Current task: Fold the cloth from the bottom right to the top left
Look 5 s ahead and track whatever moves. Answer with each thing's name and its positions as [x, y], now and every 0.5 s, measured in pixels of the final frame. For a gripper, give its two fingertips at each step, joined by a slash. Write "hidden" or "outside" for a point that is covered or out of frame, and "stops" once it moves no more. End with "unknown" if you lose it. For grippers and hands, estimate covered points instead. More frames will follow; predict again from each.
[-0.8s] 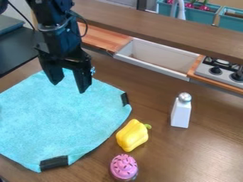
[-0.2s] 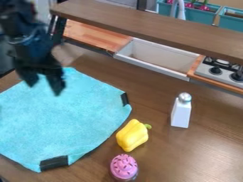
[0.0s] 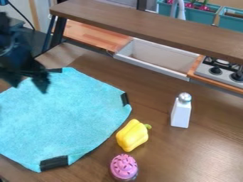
turquoise cloth: [56, 118] [56, 118] [56, 118] [56, 118] [56, 118] [56, 117] [56, 115] [53, 107] [50, 101] [50, 90] [51, 85]
black robot gripper: [16, 87]/[44, 93] [3, 94]/[16, 101] [16, 112]/[26, 121] [33, 133]/[39, 146] [40, 153]/[45, 169] [43, 164]/[46, 178] [41, 163]/[43, 172] [34, 129]/[35, 135] [24, 91]/[26, 94] [30, 69]/[32, 72] [32, 58]/[36, 62]

